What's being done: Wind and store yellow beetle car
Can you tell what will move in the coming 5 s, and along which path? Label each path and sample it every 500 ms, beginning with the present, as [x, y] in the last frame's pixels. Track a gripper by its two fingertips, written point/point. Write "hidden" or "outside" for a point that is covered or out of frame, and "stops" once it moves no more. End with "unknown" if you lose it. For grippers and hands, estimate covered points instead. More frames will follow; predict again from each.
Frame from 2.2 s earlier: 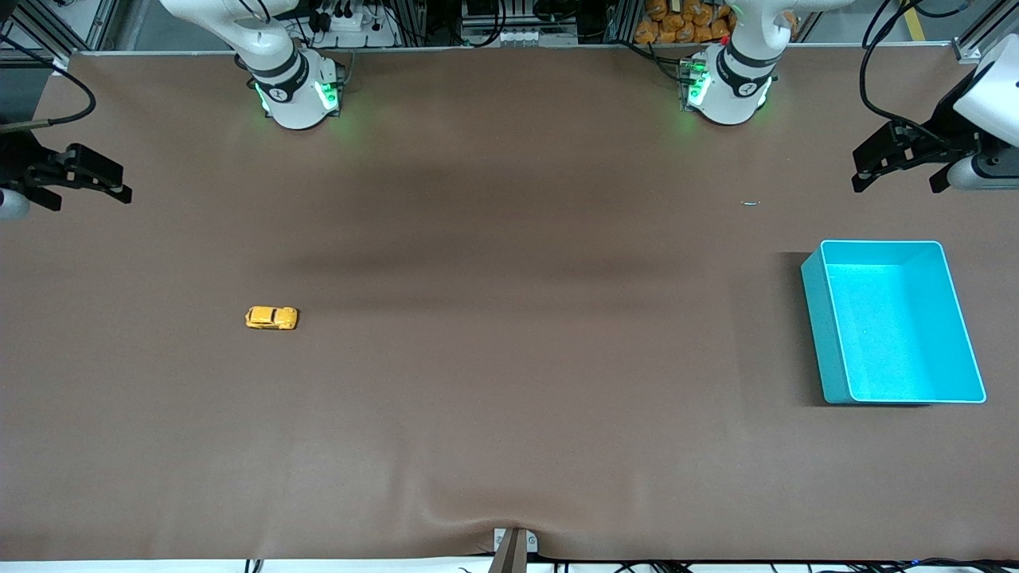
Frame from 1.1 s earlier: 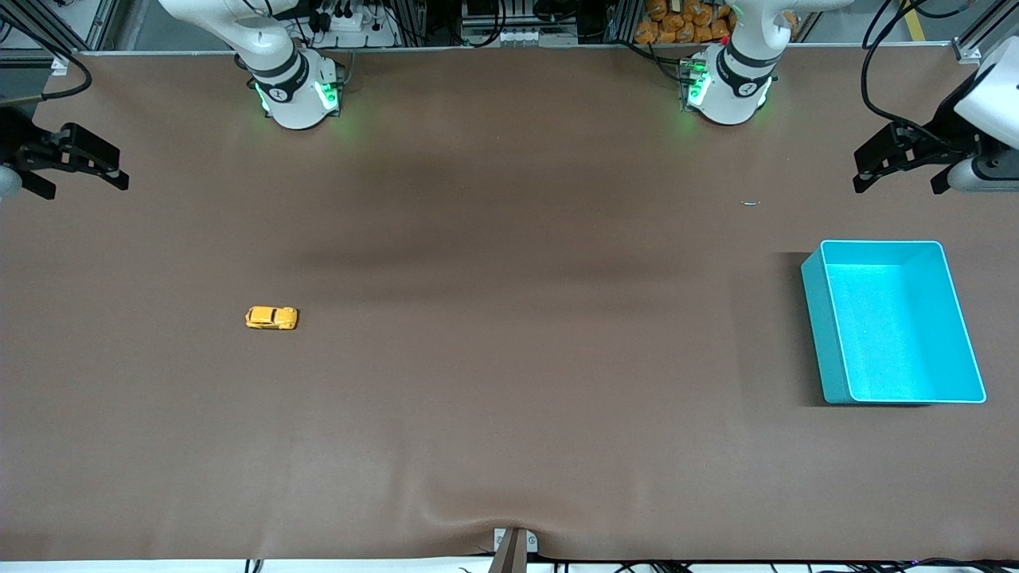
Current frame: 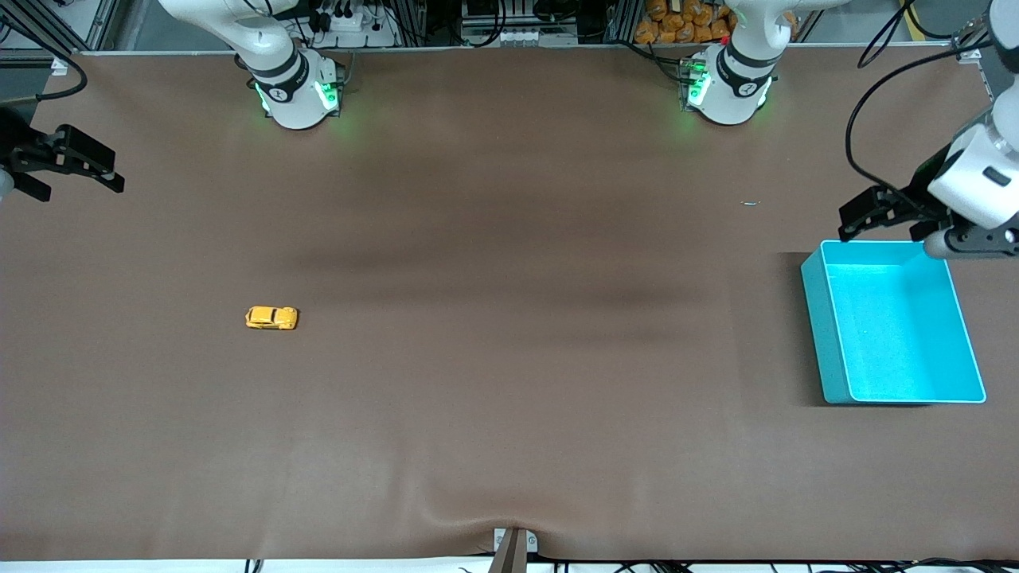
robot's left gripper: [845, 234]/[911, 233] [858, 230]/[927, 230] [858, 219]/[927, 219] [854, 222]/[922, 222] [853, 222]/[920, 222] [869, 227]/[935, 224] [872, 233]/[937, 230] [887, 234]/[951, 229] [904, 234]/[968, 227] stops
robot's right gripper: [52, 195]/[119, 186] [52, 195]/[119, 186] [60, 197]/[126, 188] [160, 269]/[210, 241] [218, 321]/[244, 280] [254, 329]/[267, 290] [256, 332]/[265, 293] [260, 333]/[268, 297] [263, 332]/[269, 302] stops

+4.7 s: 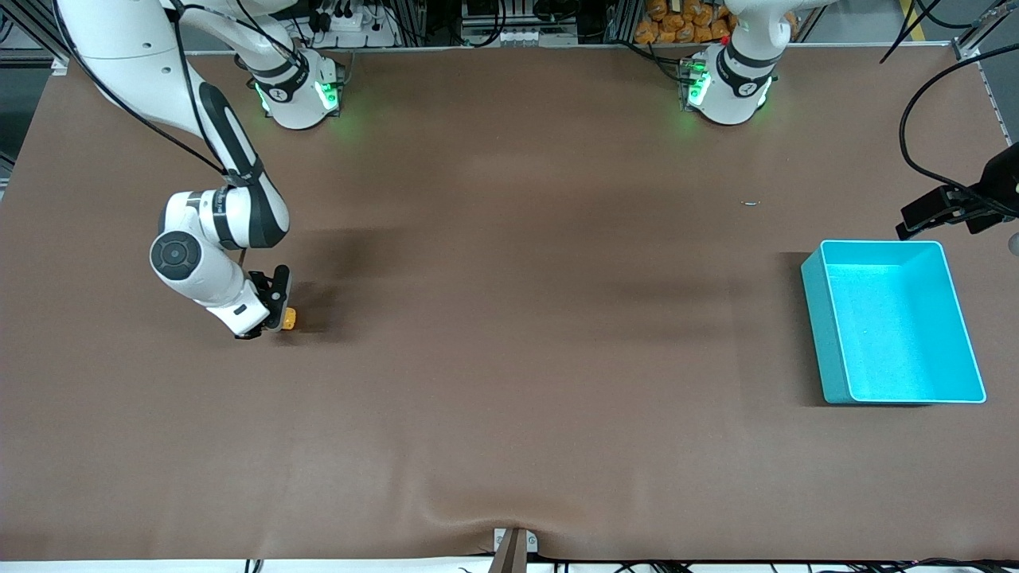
yellow beetle toy car: [271, 318] [265, 318] [247, 319] [230, 320] [218, 320] [209, 320] [224, 320] [316, 318] [480, 308] [648, 292] [723, 280]
robot's left gripper: [903, 234]/[967, 228] [903, 235]/[967, 228] [903, 235]/[967, 228] [903, 235]/[967, 228] [903, 235]/[967, 228] [903, 235]/[967, 229] [903, 236]/[967, 229] [903, 236]/[966, 229] [901, 236]/[965, 230] [899, 236]/[963, 230] [884, 243]/[946, 238]
robot's right gripper: [264, 327]/[268, 309] [259, 326]/[263, 309] [242, 326]/[245, 310] [223, 327]/[226, 310] [210, 327]/[213, 310] [201, 328]/[205, 310] [198, 332]/[202, 309] [178, 340]/[184, 309] stops

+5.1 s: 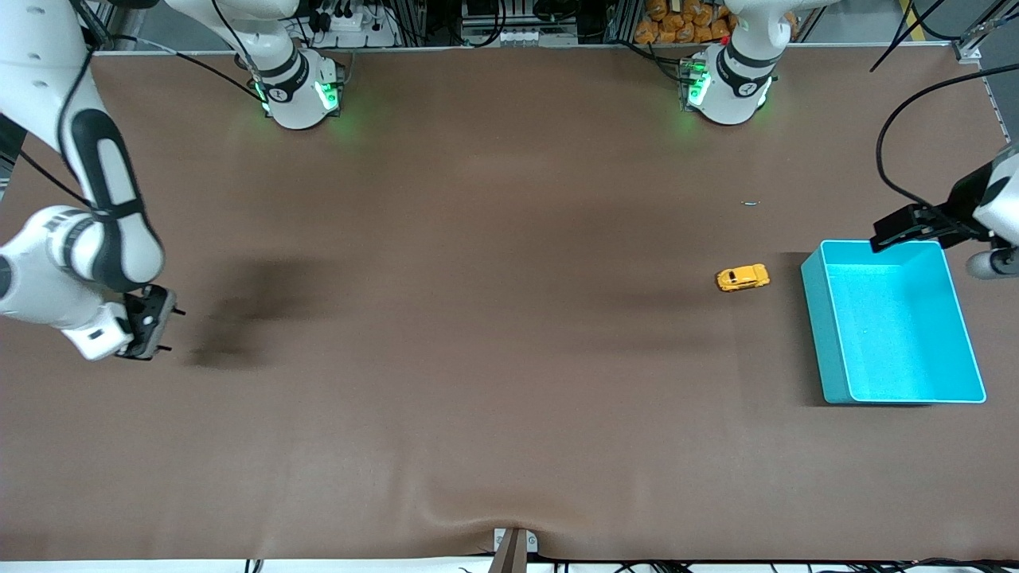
robot's left gripper: [877, 246]/[939, 242] [829, 276]/[880, 256] [774, 295]/[816, 262] [796, 293]/[830, 256] [794, 274]/[813, 234] [782, 291]/[783, 250] [763, 301]/[758, 262] [753, 304]/[748, 267] [748, 301]/[744, 264] [743, 297]/[740, 261] [746, 293]/[742, 273]
robot's right gripper: [168, 347]/[180, 314] [115, 376]/[148, 329] [112, 334]/[159, 293] [99, 297]/[150, 266] [60, 260]/[122, 250] [47, 219]/[112, 211] [52, 210]/[116, 202] [48, 206]/[114, 200] [42, 194]/[109, 187] [43, 189]/[111, 181] [43, 186]/[111, 178]

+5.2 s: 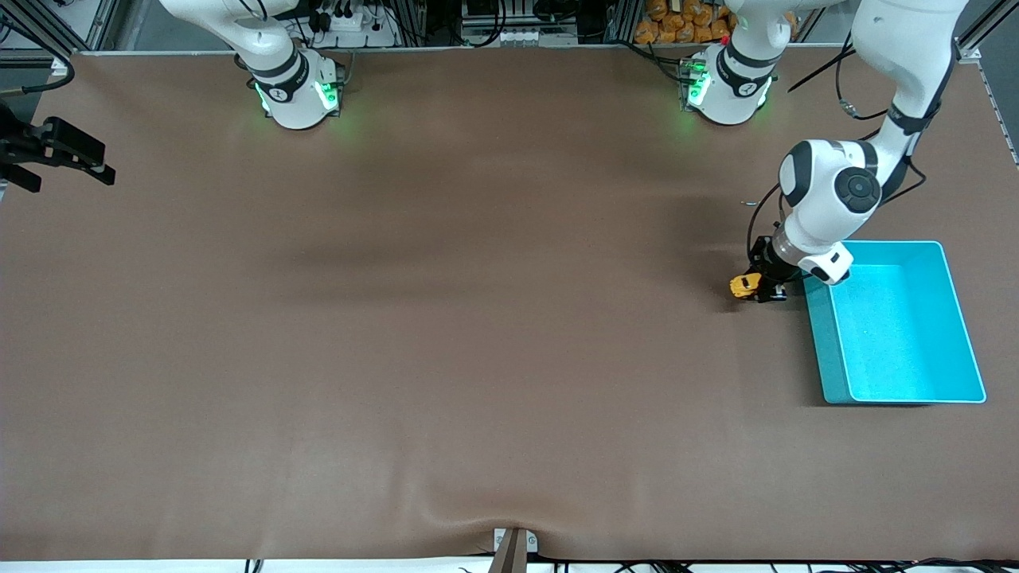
yellow beetle toy car: [756, 283] [794, 294] [879, 304] [932, 298] [926, 303] [916, 307] [904, 311] [892, 317] [879, 327] [871, 331] [871, 331]
robot's left gripper: [752, 297]/[748, 277] [786, 306]/[784, 284] [867, 315]/[871, 291] [911, 304]/[927, 285] [906, 306]/[928, 294] [900, 298]/[926, 293] [883, 301]/[908, 301] [874, 311]/[899, 312] [863, 320]/[887, 321] [858, 321]/[898, 323] [869, 328]/[918, 330]

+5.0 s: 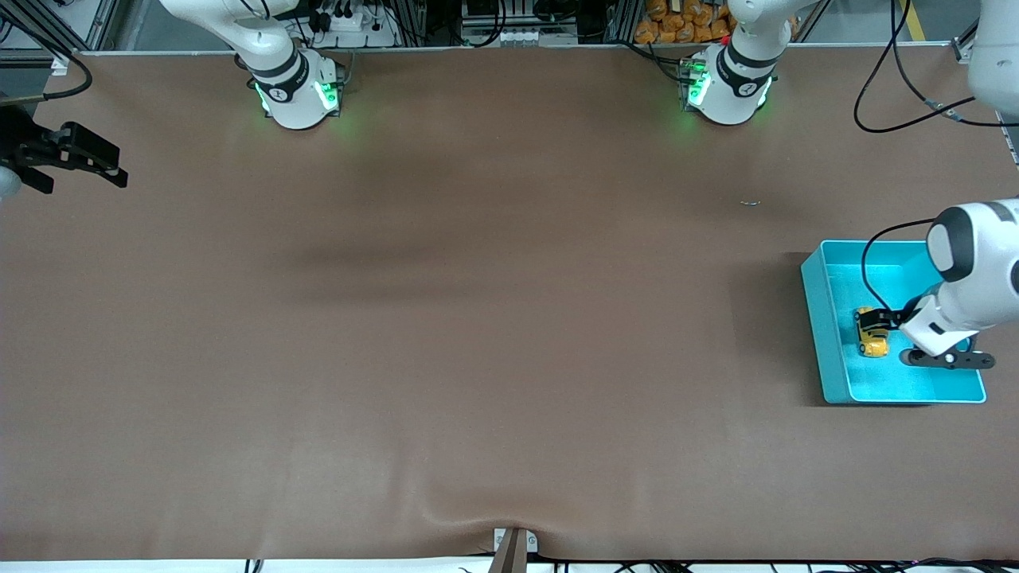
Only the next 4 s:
robot's left gripper: [867, 328]/[915, 330] [883, 322]/[935, 323] [889, 301]/[946, 303] [872, 274]/[932, 272] [846, 231]/[909, 231] [847, 192]/[916, 192] [846, 171]/[916, 172] [846, 171]/[916, 171] [854, 170]/[925, 169]

